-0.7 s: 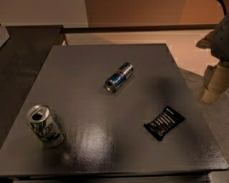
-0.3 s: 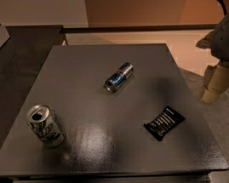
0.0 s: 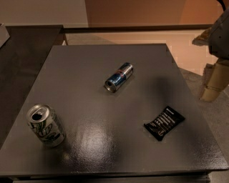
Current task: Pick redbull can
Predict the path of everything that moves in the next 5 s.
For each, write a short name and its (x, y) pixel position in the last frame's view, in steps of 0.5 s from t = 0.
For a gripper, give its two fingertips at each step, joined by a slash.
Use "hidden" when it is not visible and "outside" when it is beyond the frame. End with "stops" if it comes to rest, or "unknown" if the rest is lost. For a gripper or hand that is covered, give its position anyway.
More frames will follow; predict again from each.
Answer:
robot gripper: (192, 43)/(204, 100) (174, 40)/(193, 96) (156, 39)/(181, 90) (139, 40)/(168, 83) (121, 41)/(156, 75) (111, 43)/(145, 71) (106, 48)/(140, 75) (105, 54)/(137, 81) (106, 60)/(138, 85) (111, 70)/(130, 86) (113, 71)/(125, 83)

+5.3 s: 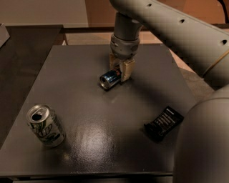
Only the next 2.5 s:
blue and silver Red Bull can: (115, 75) (112, 69) (110, 58) (108, 49) (107, 44) (107, 41)
robot gripper: (112, 69)/(123, 81) (110, 63)/(121, 75) (108, 52)/(119, 65) (106, 42)/(118, 57) (105, 37)/(118, 52) (105, 34)/(118, 49)

